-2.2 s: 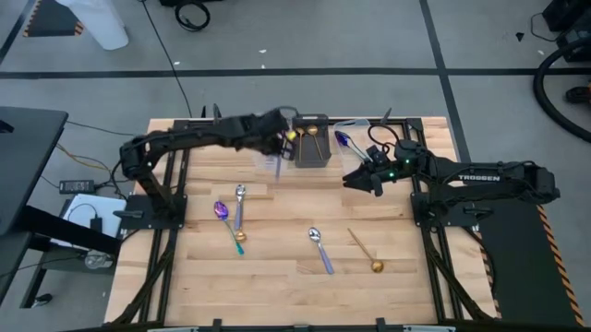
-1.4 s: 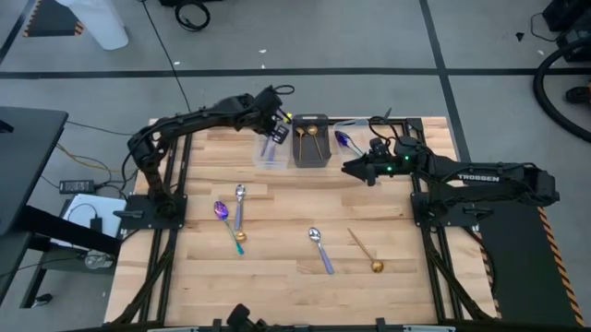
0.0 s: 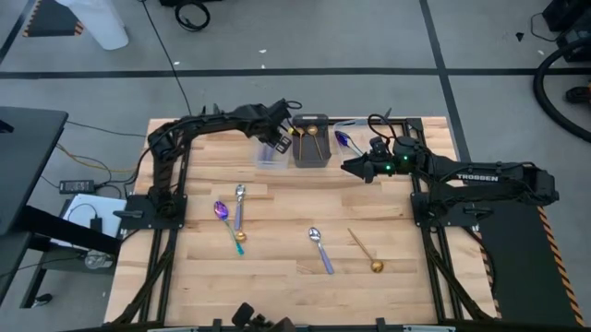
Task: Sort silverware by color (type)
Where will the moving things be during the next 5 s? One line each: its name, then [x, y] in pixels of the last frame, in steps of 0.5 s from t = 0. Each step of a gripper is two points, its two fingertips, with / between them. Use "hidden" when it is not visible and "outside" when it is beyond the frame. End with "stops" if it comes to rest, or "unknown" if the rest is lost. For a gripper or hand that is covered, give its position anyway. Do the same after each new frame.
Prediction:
silver spoon with lavender handle: [239, 206] [239, 206] [239, 206] [239, 206] [239, 206] [239, 206] [235, 206] [241, 201] [253, 192] [260, 178] [263, 160]
robot's left gripper: [270, 137]/[275, 140] [271, 141]/[277, 144] [261, 169]/[266, 173] [244, 197]/[249, 201] [238, 201]/[243, 204] [237, 200]/[243, 203] [234, 202]/[238, 204] [237, 202]/[237, 203] [251, 193]/[251, 193] [276, 164]/[276, 164] [278, 129]/[278, 129]
robot's right gripper: [341, 166]/[343, 163] [341, 169]/[343, 165] [341, 169]/[342, 165] [341, 177]/[341, 172] stops

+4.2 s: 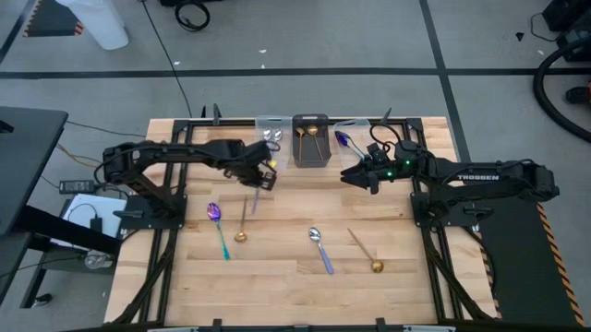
silver spoon with lavender handle: [258, 189] [261, 171] [265, 152] [267, 139] [264, 144] [262, 145] [261, 145] [261, 145] hidden [261, 145] [261, 145]
robot's left gripper: [261, 185]/[261, 185] [277, 148]/[277, 148] [275, 123]/[275, 123] [276, 125]/[276, 125] [274, 135]/[274, 135] [270, 140]/[270, 140] [267, 137]/[271, 140] [265, 138]/[270, 141] [261, 159]/[267, 162] [255, 181]/[261, 185] [238, 213]/[242, 219]
robot's right gripper: [341, 179]/[341, 174] [341, 179]/[341, 174] [341, 179]/[341, 173] [341, 178]/[341, 173] [340, 174]/[341, 170] [340, 172]/[342, 168] [340, 172]/[342, 168] [340, 174]/[341, 170] [341, 177]/[341, 172] [342, 184]/[341, 179] [342, 192]/[340, 186]

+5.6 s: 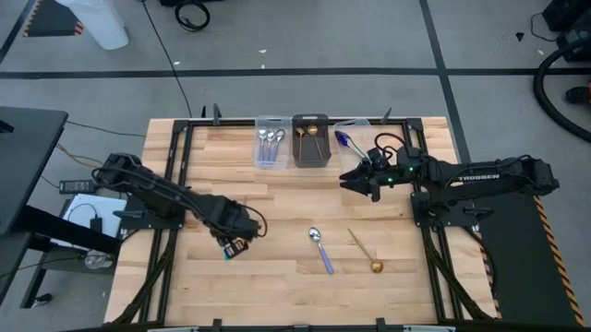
iridescent purple and teal spoon: [219, 228] [219, 228] [219, 228] [219, 228] [219, 228] [219, 228] [221, 229] [224, 230] [227, 230] [229, 228] [232, 225]
robot's left gripper: [223, 233]/[226, 238] [218, 238]/[221, 240] [212, 232]/[220, 232] [210, 232]/[221, 231] [208, 229]/[218, 227] [214, 225]/[224, 222] [212, 231]/[222, 229] [218, 231]/[219, 231] [227, 229]/[228, 229] [229, 228]/[230, 228] [234, 225]/[234, 225]

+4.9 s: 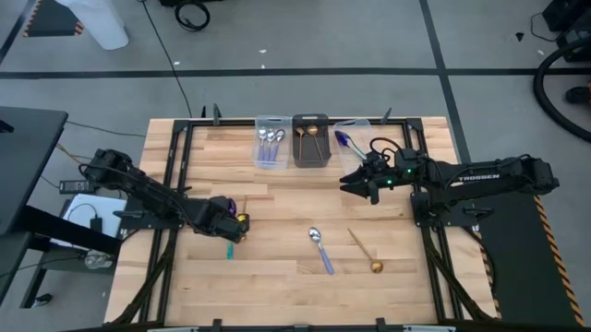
iridescent purple and teal spoon: [231, 227] [240, 217] [256, 205] [277, 187] [298, 174] [320, 162] [331, 153] [335, 148] [344, 142] [350, 141] [353, 141]
robot's left gripper: [231, 226]/[232, 226] [240, 217]/[241, 217] [257, 206]/[258, 206] [278, 182]/[279, 182] [290, 161]/[290, 161] [317, 153]/[318, 153] [334, 150]/[335, 150] [336, 142]/[336, 142] [340, 139]/[341, 139] stops
robot's right gripper: [340, 187]/[340, 181] [340, 187]/[340, 181] [340, 187]/[340, 181] [340, 187]/[340, 181] [340, 186]/[340, 178] [339, 182]/[341, 174] [340, 175]/[343, 168] [340, 171]/[344, 163] [340, 160]/[344, 152] [336, 154]/[340, 146] [339, 148]/[339, 147]

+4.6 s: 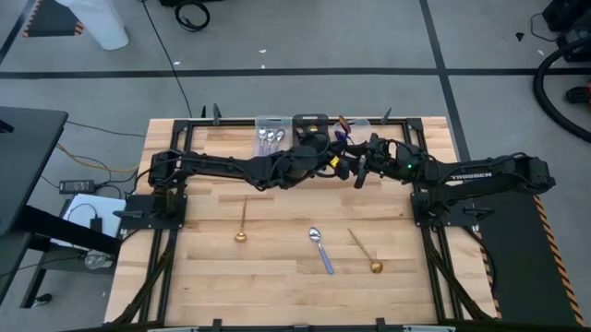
robot's left gripper: [345, 140]/[346, 141] [343, 141]/[345, 142] [332, 147]/[339, 151] [331, 155]/[337, 159] [327, 156]/[332, 160] [324, 171]/[328, 174] [309, 162]/[313, 164] [302, 172]/[306, 173] [277, 186]/[283, 187] [256, 209]/[262, 210] [238, 220]/[245, 222]
robot's right gripper: [336, 154]/[340, 146] [339, 147]/[339, 147] [348, 150]/[348, 150] [357, 145]/[357, 145] [360, 147]/[361, 147] [363, 150]/[363, 150] [361, 152]/[364, 150] [347, 139]/[353, 135] [330, 154]/[334, 149] [324, 179]/[326, 172] [324, 184]/[325, 178]

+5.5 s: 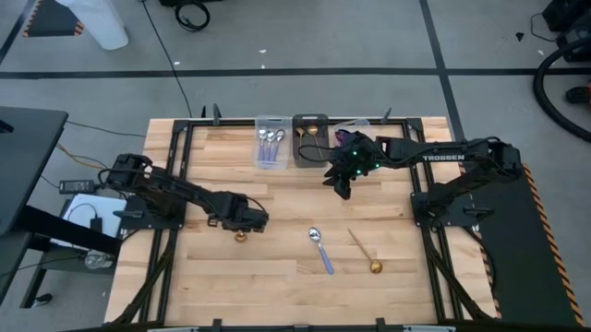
gold spoon: [242, 223] [252, 214] [262, 204] [277, 191] [297, 175] [299, 177] [299, 179] [301, 178] [303, 177] [304, 174] [303, 167]
robot's left gripper: [239, 226]/[246, 227] [242, 231]/[246, 231] [256, 220]/[256, 220] [286, 188]/[286, 188] [304, 173]/[304, 173] [303, 173]/[303, 174] [300, 176]/[300, 177] [300, 173]/[299, 174] [300, 174]/[300, 175] [301, 172]/[301, 176] [305, 169]/[308, 178]
robot's right gripper: [323, 184]/[325, 178] [323, 183]/[324, 176] [322, 182]/[323, 176] [313, 178]/[313, 172] [308, 168]/[306, 159] [330, 165]/[326, 162] [335, 163]/[335, 166] [319, 187]/[321, 190] [313, 193]/[314, 194] [313, 191]/[313, 191] [310, 183]/[311, 184]

